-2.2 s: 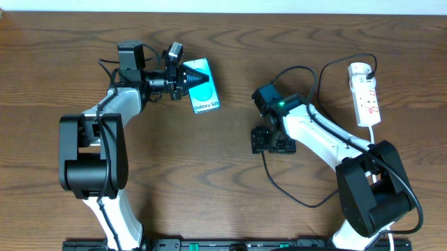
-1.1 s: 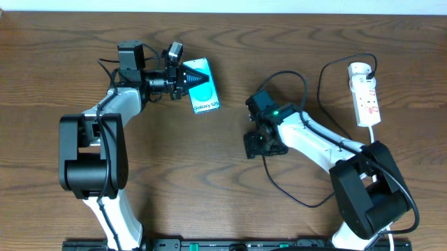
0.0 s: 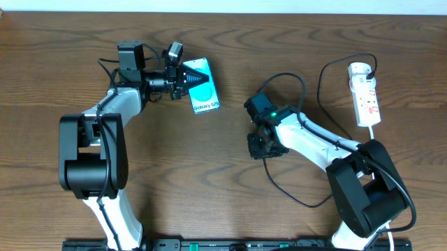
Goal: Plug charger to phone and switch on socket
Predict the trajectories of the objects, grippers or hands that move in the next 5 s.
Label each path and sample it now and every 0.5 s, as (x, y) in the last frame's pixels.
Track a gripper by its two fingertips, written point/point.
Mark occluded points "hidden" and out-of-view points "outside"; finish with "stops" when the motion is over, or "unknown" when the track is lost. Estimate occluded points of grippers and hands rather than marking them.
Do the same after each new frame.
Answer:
blue Galaxy phone: (201, 86) (201, 86) (201, 86) (201, 86) (192, 83) (185, 72) (181, 57) (176, 49) (170, 42) (171, 47) (173, 51)
black charger cable: (323, 134) (323, 134) (323, 134) (323, 134) (306, 125) (292, 118) (285, 114) (285, 111) (284, 107) (285, 110) (285, 112)
robot's left gripper: (208, 79)/(208, 79) (208, 79)/(208, 79) (208, 79)/(208, 79) (208, 79)/(208, 79) (201, 77)/(201, 76) (193, 65)/(193, 65) (187, 49)/(187, 49) (177, 36)/(177, 35) (175, 31)/(174, 30) (177, 37)/(177, 36) (180, 43)/(180, 43)
robot's right gripper: (256, 154)/(266, 153) (258, 153)/(264, 153) (260, 153)/(262, 153) (260, 154)/(260, 154) (244, 123)/(244, 123) (205, 119)/(205, 119) (203, 113)/(203, 113) (204, 96)/(204, 96) (210, 87)/(210, 87) (204, 95)/(204, 95) (211, 96)/(211, 96)

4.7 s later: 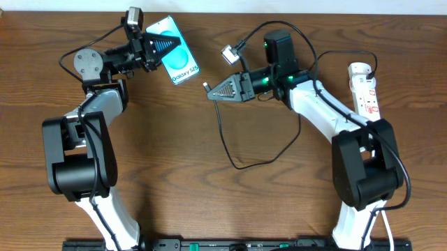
robot's right gripper: (209, 96)/(209, 96) (209, 97)/(209, 97) (201, 102)/(201, 102) (200, 101)/(200, 101) (197, 99)/(197, 99) stops

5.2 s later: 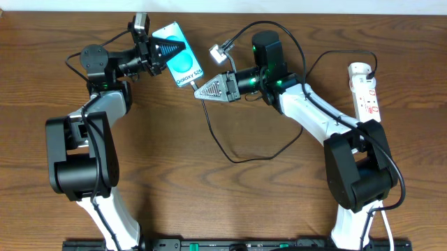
blue Galaxy phone: (177, 54) (177, 54) (177, 53) (176, 52) (177, 50) (176, 49) (179, 52) (182, 56) (169, 57) (166, 72) (169, 81)
robot's left gripper: (184, 46)/(184, 46) (184, 46)/(184, 46) (184, 45)/(184, 45) (183, 44)/(183, 43) (184, 43)/(184, 42) (183, 41)/(183, 41) (190, 47)/(190, 47) (191, 48)/(191, 48) (171, 46)/(171, 45) (172, 66)/(172, 65) (173, 74)/(173, 73)
robot's right gripper: (196, 95)/(196, 95) (196, 94)/(196, 94) (195, 93)/(195, 93) (195, 91)/(195, 91) (195, 90)/(195, 90) (195, 87)/(195, 87) (194, 82)/(197, 82) (193, 82)/(198, 81) (215, 66)/(220, 67) (245, 50)/(247, 54) (251, 55)/(259, 70)

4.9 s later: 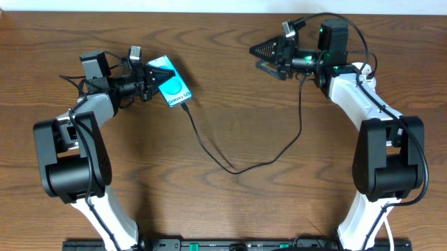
blue Galaxy phone: (169, 81) (169, 82) (169, 100) (168, 114) (166, 119) (166, 120) (166, 121) (166, 123) stops
black charger cable: (279, 116) (279, 116) (281, 123) (282, 129) (282, 131) stops
robot's left gripper: (173, 74)/(173, 73) (173, 75)/(173, 74) (174, 99)/(174, 99) (169, 112)/(169, 111) (167, 116)/(167, 115) (167, 116)/(167, 115) (166, 119)/(170, 114) (166, 122)/(173, 113) (163, 128)/(172, 118) (161, 130)/(171, 119) (158, 132)/(168, 122)
robot's right gripper: (251, 51)/(257, 64) (256, 73)/(273, 89) (272, 69)/(297, 82) (279, 79)/(306, 89) (282, 88)/(311, 96) stops

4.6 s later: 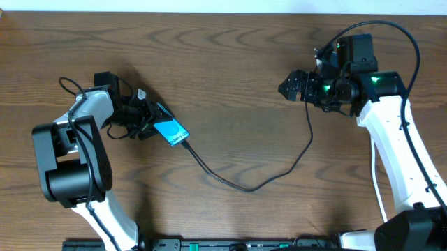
robot's left gripper: (161, 130)/(170, 119) (158, 132)/(168, 121) (157, 132)/(168, 121) (138, 118)/(156, 105) (121, 104)/(147, 91) (121, 106)/(147, 93) stops
robot's right gripper: (280, 88)/(309, 97) (280, 88)/(309, 97) (280, 88)/(309, 97) (287, 86)/(317, 95) (370, 57)/(402, 78) (397, 71)/(420, 95) (378, 87)/(403, 101) (359, 81)/(383, 89) (355, 78)/(380, 86) (352, 84)/(375, 93) (351, 83)/(375, 93)

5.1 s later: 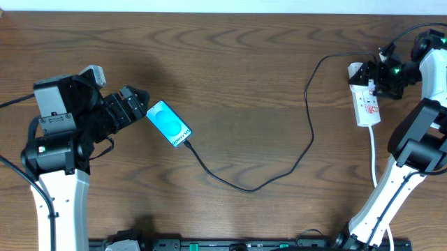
robot's left gripper: (122, 108)/(148, 95) (122, 109)/(148, 95) (122, 109)/(148, 95) (122, 109)/(148, 95) (123, 110)/(148, 96) (123, 111)/(149, 97) (123, 111)/(149, 97) (123, 111)/(149, 97) (123, 111)/(149, 97) (120, 129)/(148, 114) (109, 123)/(143, 117)
robot's right gripper: (351, 82)/(373, 92) (350, 79)/(372, 91) (348, 79)/(371, 90) (347, 80)/(370, 91) (347, 80)/(370, 92) (369, 67)/(398, 81) (370, 55)/(413, 67) (369, 55)/(418, 64) stops

